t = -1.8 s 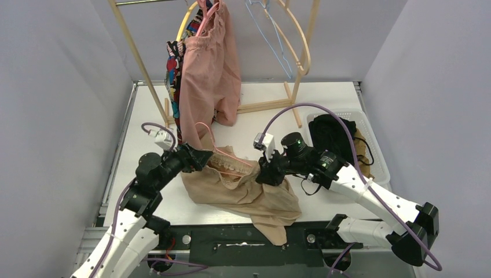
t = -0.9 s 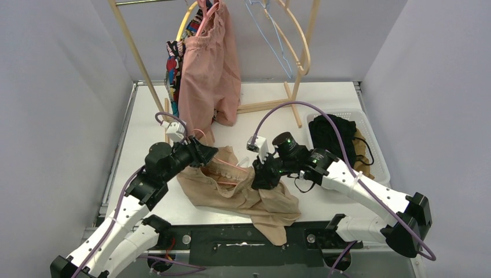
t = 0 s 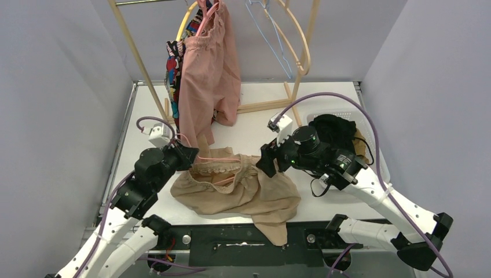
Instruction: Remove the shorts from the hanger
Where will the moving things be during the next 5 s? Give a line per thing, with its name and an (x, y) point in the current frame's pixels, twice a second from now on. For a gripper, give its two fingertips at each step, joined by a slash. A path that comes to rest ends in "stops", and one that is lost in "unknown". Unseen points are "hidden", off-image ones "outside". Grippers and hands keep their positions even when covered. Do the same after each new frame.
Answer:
tan shorts: (239, 189) (231, 181) (230, 185) (230, 190) stops
thin pink wire hanger: (209, 165) (200, 155) (200, 161) (202, 171) (202, 173) (204, 171) (207, 170) stops
robot's left gripper: (197, 149)/(197, 149) (173, 126)/(173, 126) (188, 149)/(188, 148) (188, 159)/(188, 159) stops
robot's right gripper: (257, 164)/(269, 154) (282, 139)/(299, 130) (264, 145)/(280, 140) (227, 176)/(240, 165) (226, 174)/(234, 167) (236, 165)/(237, 165) (260, 159)/(261, 159) (253, 166)/(255, 164) (245, 166)/(258, 157) (237, 182)/(242, 174) (239, 181)/(239, 181)

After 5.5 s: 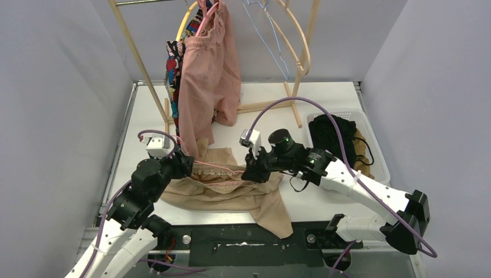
thin pink wire hanger: (209, 169) (213, 167) (218, 167) (223, 167) (229, 167) (232, 163) (236, 158) (246, 152) (255, 147) (262, 114) (254, 77)
robot's left gripper: (181, 157)/(193, 157) (180, 157)/(196, 158) (180, 157)/(196, 158) (192, 159)/(207, 161) (208, 150)/(219, 150) (221, 149)/(221, 149) (232, 143)/(233, 143) (231, 141)/(236, 144) (207, 143)/(223, 150) (171, 154)/(192, 153) (163, 158)/(184, 154)
robot's right gripper: (242, 177)/(242, 176) (247, 177)/(247, 177) (263, 173)/(263, 173) (268, 176)/(268, 176) (265, 177)/(266, 176) (265, 178)/(265, 178) (265, 185)/(269, 182) (270, 184)/(270, 184) (283, 188)/(283, 188) (287, 153)/(288, 153) (270, 118)/(270, 118)

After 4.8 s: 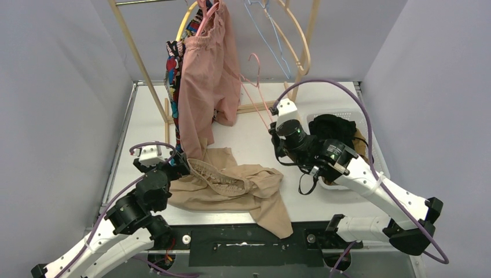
tan shorts: (230, 190) (230, 190) (230, 190) (230, 190) (230, 190) (230, 190) (230, 190) (230, 191) (231, 190) (233, 187) (259, 178)
thin pink wire hanger: (257, 92) (249, 49) (254, 23) (254, 22) (253, 30) (256, 34) stops
robot's left gripper: (163, 158)/(184, 154) (164, 159)/(185, 155) (167, 159)/(188, 156) (167, 158)/(189, 155) (167, 158)/(189, 155) (167, 158)/(189, 155) (166, 157)/(187, 154) (157, 162)/(178, 155) (143, 166)/(161, 154) (146, 164)/(165, 153) (145, 162)/(163, 151)
robot's right gripper: (273, 139)/(274, 139) (260, 95)/(261, 95) (263, 66)/(263, 66) (261, 73)/(261, 73) (256, 95)/(271, 91) (253, 139)/(271, 127) (232, 193)/(240, 172) (220, 191)/(229, 169) (213, 197)/(222, 176) (223, 173)/(224, 173) (260, 137)/(261, 137)

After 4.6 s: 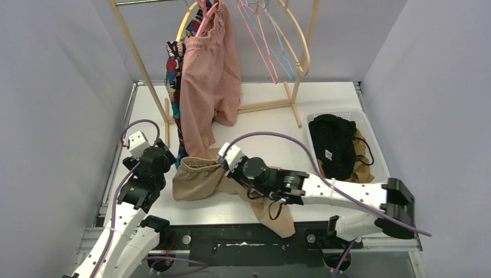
tan shorts: (234, 187) (268, 175) (265, 182) (265, 184) (265, 184) (266, 183) (268, 182) (272, 179) (276, 177) (279, 184) (281, 191)
robot's right gripper: (228, 164)/(228, 163) (263, 141)/(264, 141) (275, 169)/(276, 169) (246, 161)/(262, 161) (234, 160)/(257, 163) (247, 171)/(266, 175) (253, 174)/(255, 174) (265, 160)/(267, 160) (272, 149)/(274, 149) (263, 144)/(265, 144) (270, 178)/(292, 182)

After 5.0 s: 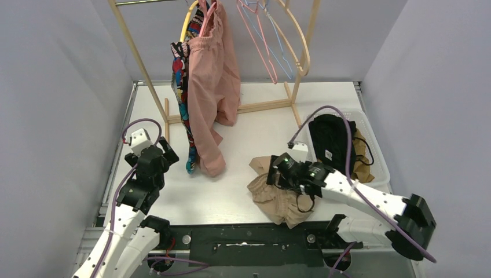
tan shorts: (282, 191) (278, 189) (287, 169) (307, 158) (328, 148) (341, 141) stops
robot's right gripper: (270, 179)/(292, 183) (271, 188)/(273, 188) (286, 149)/(289, 149) (331, 140)/(335, 142) (346, 127)/(349, 128) (331, 143)/(334, 144) (334, 131)/(347, 136) (337, 121)/(354, 128) (330, 140)/(335, 142) (333, 121)/(346, 127) (330, 116)/(340, 120)

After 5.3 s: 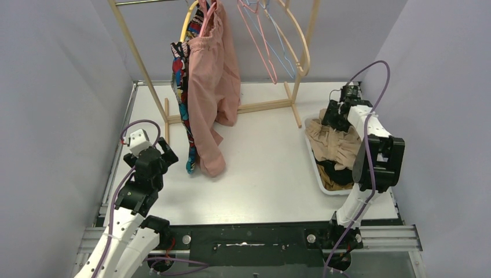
robot's left gripper: (149, 158)/(168, 149) (149, 158)/(168, 149) (148, 158)/(168, 149) (154, 155)/(175, 148) (172, 102)/(190, 104) (192, 75)/(206, 75) (196, 61)/(200, 61) (199, 73)/(204, 73) (199, 75)/(200, 75) (200, 71)/(200, 71) (197, 64)/(198, 64)
robot's right gripper: (324, 126)/(333, 129) (342, 105)/(362, 115) (324, 129)/(341, 139) (284, 140)/(301, 142) (259, 151)/(277, 152) (259, 155)/(277, 157) (261, 156)/(280, 159) (260, 159)/(279, 162) (259, 160)/(279, 163) (257, 161)/(277, 164) (255, 160)/(275, 164)

